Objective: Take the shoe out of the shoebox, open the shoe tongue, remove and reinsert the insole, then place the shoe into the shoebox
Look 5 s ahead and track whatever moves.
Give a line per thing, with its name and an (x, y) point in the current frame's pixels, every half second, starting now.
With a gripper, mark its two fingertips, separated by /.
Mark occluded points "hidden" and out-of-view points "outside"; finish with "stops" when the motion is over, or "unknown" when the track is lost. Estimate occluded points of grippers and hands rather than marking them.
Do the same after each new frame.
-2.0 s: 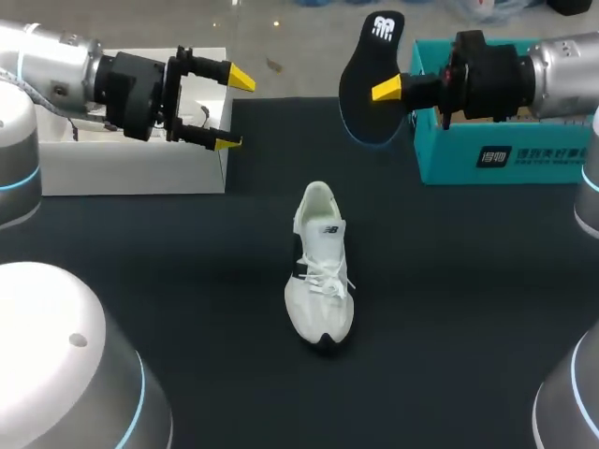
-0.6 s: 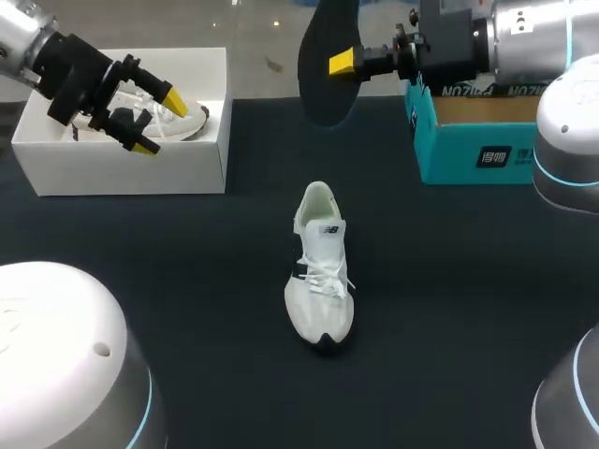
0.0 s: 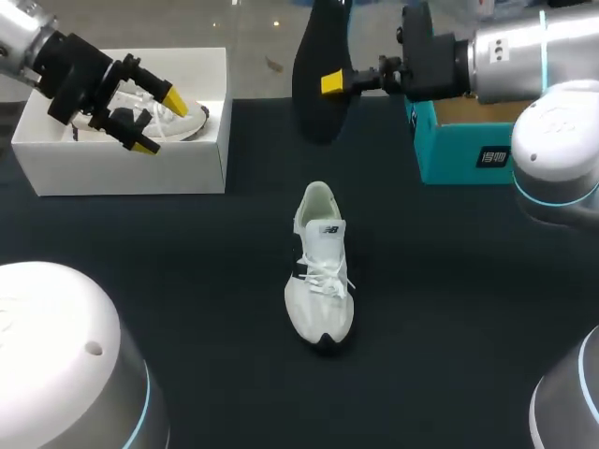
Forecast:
black insole: (323, 63) (313, 83) (307, 100) (311, 121) (302, 144) (300, 144) (296, 148) (312, 142) (323, 146) (323, 144) (311, 145)
robot's right gripper: (323, 83)/(324, 84) (313, 118)/(315, 118) (309, 134)/(310, 133) (315, 154)/(317, 153) (305, 178)/(306, 177) (303, 177)/(304, 176) (298, 185)/(299, 184) (309, 170)/(310, 169) (331, 182)/(332, 181) (327, 182)/(328, 181) (313, 179)/(314, 179)

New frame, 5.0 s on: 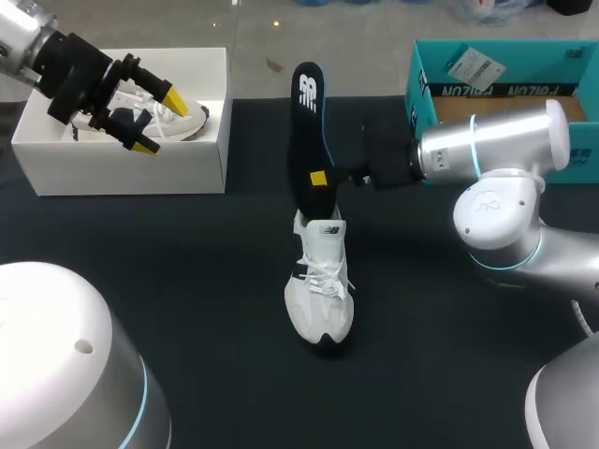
black insole: (311, 145) (317, 166) (318, 168) (322, 178) (324, 186) (322, 190) (320, 194) (321, 203) (322, 214) (321, 225) (320, 226)
robot's right gripper: (313, 179)/(314, 179) (319, 200)/(320, 199) (320, 202)/(321, 201) (319, 202)/(320, 202) (321, 224)/(321, 224) (317, 231)/(321, 228) (313, 211)/(321, 202) (318, 196)/(320, 194) (323, 223)/(324, 222) (319, 228)/(322, 224) (315, 199)/(322, 190)

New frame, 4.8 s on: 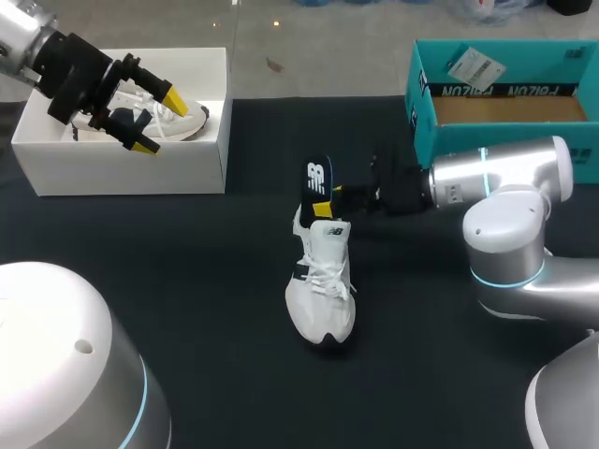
black insole: (320, 225) (319, 226) (321, 251) (321, 250) (320, 251) (321, 256) (321, 266) stops
robot's right gripper: (315, 211)/(324, 199) (317, 201)/(318, 199) (321, 231)/(322, 231) (314, 225)/(321, 216) (309, 205)/(315, 198) (316, 210)/(317, 209) (315, 228)/(316, 228) (310, 228)/(314, 225) (303, 221)/(317, 206) (307, 221)/(310, 217) (310, 232)/(311, 231)

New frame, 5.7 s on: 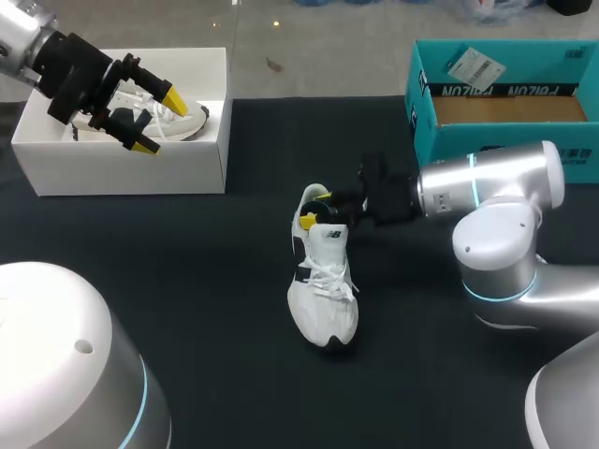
robot's right gripper: (301, 223)/(313, 207) (304, 217)/(314, 203) (308, 209)/(308, 208) (307, 213)/(308, 212) (305, 217)/(309, 211) (301, 221)/(319, 198) (306, 207)/(321, 197) (313, 201)/(313, 201) (324, 207)/(324, 207) (326, 209)/(326, 209) (324, 226)/(324, 226)

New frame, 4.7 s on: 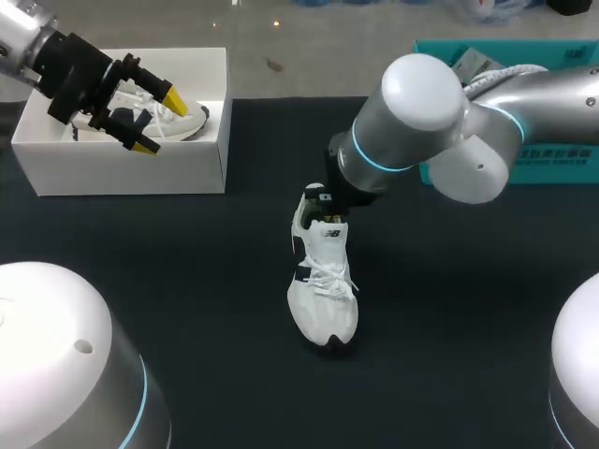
robot's right gripper: (328, 215)/(328, 215) (324, 231)/(324, 231) (313, 234)/(313, 234) (329, 238)/(329, 238) (324, 248)/(324, 248) (326, 228)/(326, 228) (329, 232)/(329, 232) (321, 247)/(332, 245) (304, 250)/(349, 245) (300, 257)/(348, 250) (308, 246)/(340, 242)

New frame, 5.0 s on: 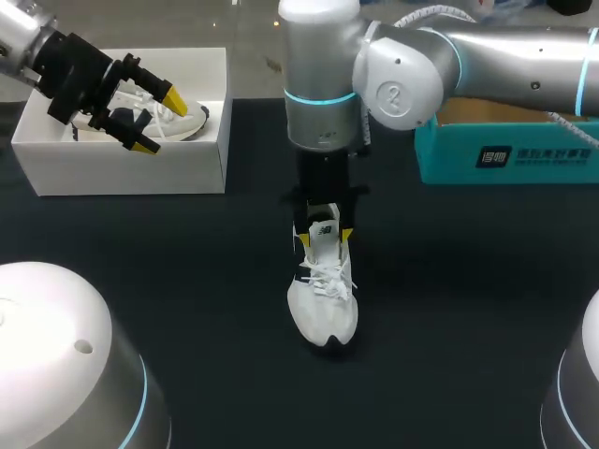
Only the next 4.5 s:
robot's right gripper: (308, 246)/(340, 242) (330, 246)/(330, 246) (318, 224)/(318, 224) (322, 222)/(322, 222) (326, 208)/(326, 207) (322, 201)/(322, 199) (312, 187)/(312, 172) (317, 202)/(316, 185) (322, 208)/(321, 191) (324, 215)/(324, 200)

